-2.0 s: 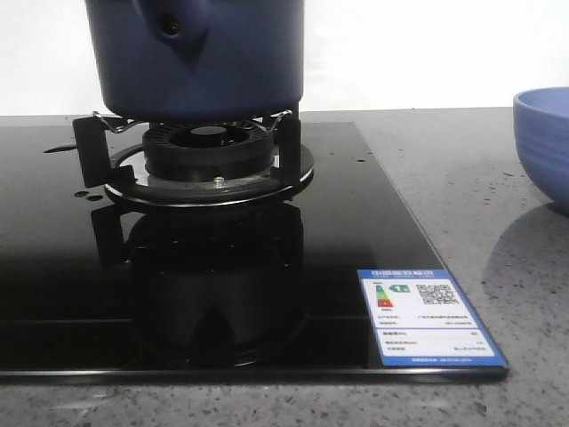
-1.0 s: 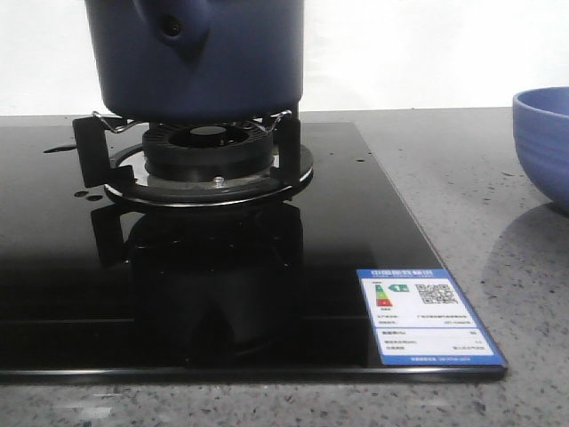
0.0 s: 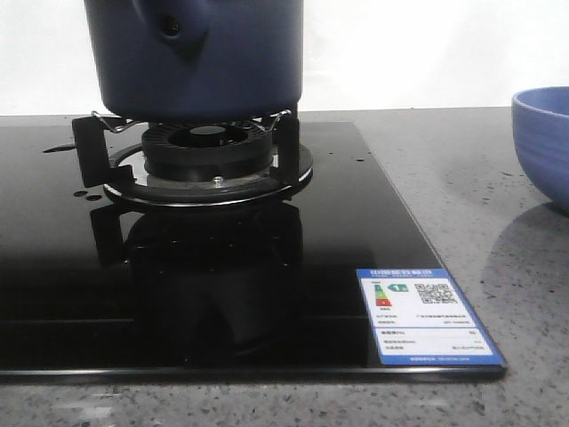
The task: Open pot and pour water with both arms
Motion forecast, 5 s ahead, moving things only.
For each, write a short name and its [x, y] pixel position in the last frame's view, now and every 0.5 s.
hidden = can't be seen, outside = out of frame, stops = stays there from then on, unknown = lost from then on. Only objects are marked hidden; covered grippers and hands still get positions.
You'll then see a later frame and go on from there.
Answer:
light blue bowl: [546, 145] [541, 144] [529, 78] [526, 4] hidden hidden hidden hidden hidden hidden hidden

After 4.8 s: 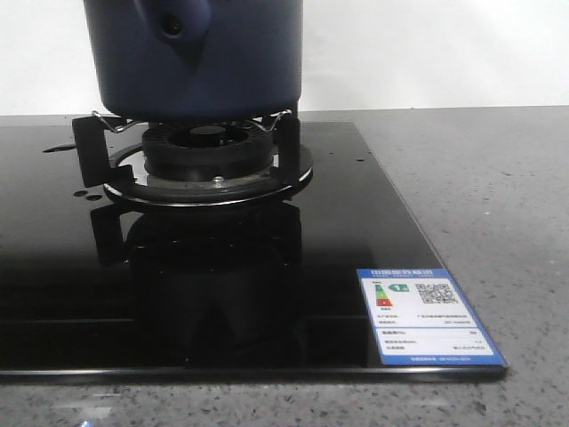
light blue bowl: hidden hidden hidden hidden [551, 41] [552, 126] [554, 142] stops

